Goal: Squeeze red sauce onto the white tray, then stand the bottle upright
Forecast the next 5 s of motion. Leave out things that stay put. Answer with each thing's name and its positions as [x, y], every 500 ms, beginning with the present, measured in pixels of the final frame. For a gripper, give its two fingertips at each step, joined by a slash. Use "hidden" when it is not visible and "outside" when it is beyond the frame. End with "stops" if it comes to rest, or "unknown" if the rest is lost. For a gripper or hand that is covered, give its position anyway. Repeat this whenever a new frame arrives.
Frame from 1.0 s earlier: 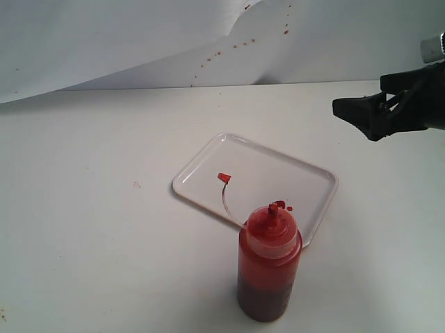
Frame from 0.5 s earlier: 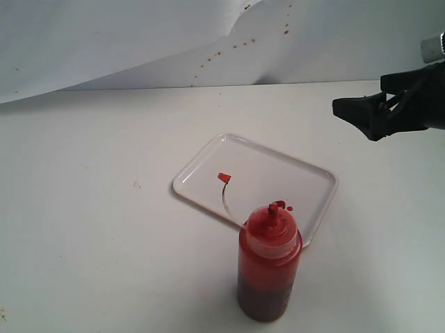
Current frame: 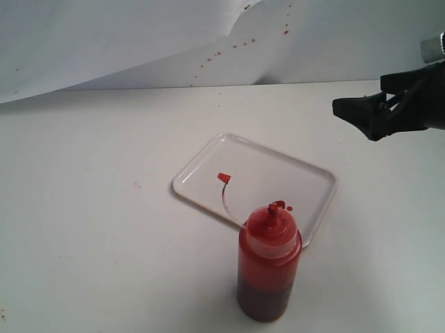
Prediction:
robot's right gripper: [334, 108]/[378, 85] [334, 108]/[378, 85] [334, 108]/[378, 85] [335, 107]/[380, 84] outside outside outside outside outside outside outside

